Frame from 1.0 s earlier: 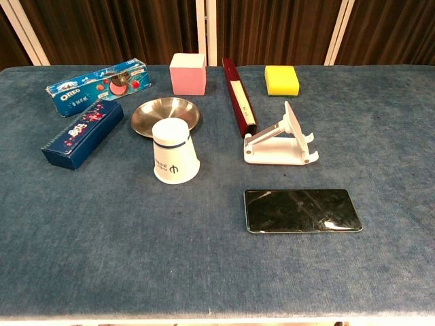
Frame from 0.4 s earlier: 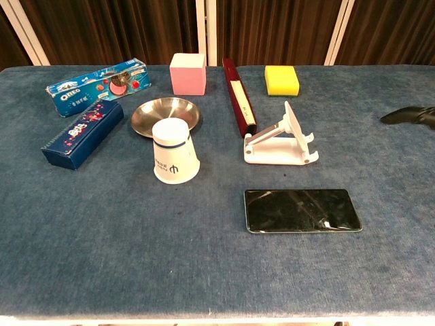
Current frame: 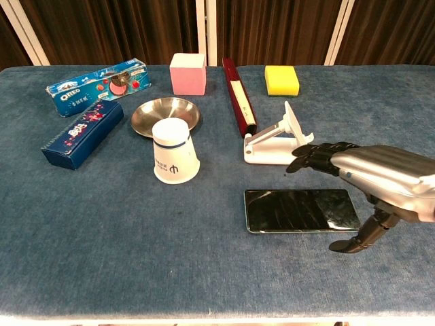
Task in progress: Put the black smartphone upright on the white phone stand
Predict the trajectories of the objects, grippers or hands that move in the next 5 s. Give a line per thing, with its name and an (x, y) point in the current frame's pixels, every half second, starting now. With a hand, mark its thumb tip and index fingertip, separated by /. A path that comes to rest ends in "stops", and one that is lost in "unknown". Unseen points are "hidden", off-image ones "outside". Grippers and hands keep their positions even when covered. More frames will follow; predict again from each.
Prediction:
black smartphone: (301, 211) (301, 211) (301, 211) (292, 211) (278, 209) (267, 201) (284, 131) (311, 68) (301, 72) (292, 88) (289, 100)
five-fingered robot hand: (332, 247)/(288, 170) (294, 240)/(263, 179) (285, 238)/(257, 187) (276, 237)/(248, 188) (263, 235)/(233, 185) (255, 227)/(221, 175) (275, 150)/(245, 94) (300, 77)/(287, 24) (290, 76)/(284, 26) (282, 90)/(275, 44) (280, 103)/(271, 57)

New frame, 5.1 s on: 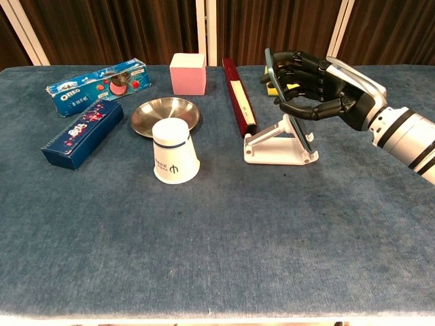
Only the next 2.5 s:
black smartphone: (289, 103) (289, 112) stops
five-fingered robot hand: (280, 105)/(271, 60) (280, 118)/(271, 73) (281, 116)/(271, 71) (289, 117)/(279, 57) (332, 111)/(327, 29) outside

